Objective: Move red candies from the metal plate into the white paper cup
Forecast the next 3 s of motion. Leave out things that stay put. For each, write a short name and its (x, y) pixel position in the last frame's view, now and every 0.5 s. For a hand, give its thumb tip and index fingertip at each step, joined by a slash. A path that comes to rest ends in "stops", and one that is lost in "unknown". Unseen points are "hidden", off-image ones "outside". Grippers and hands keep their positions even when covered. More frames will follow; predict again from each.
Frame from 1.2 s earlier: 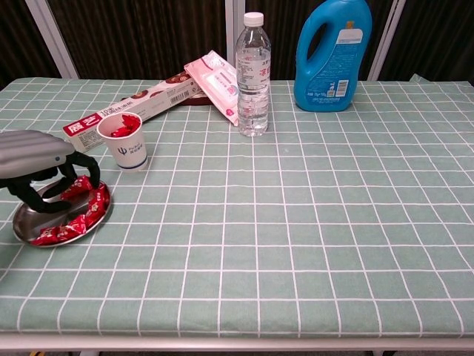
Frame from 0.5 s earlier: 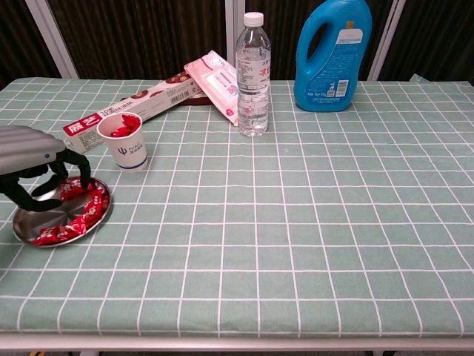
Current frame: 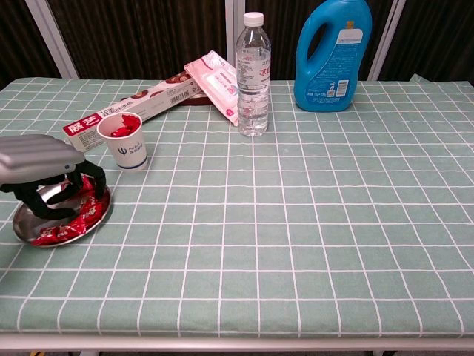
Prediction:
red wrapped candy: (95, 197) (86, 200) (81, 201) (85, 164) (103, 112) (113, 122) (113, 125)
five-fingered robot hand: (75, 212)/(98, 198) (71, 209)/(90, 196) (75, 209)/(85, 196) (81, 169)/(90, 158) (101, 117)/(108, 106) (103, 121)/(111, 108) (73, 105)/(89, 86)

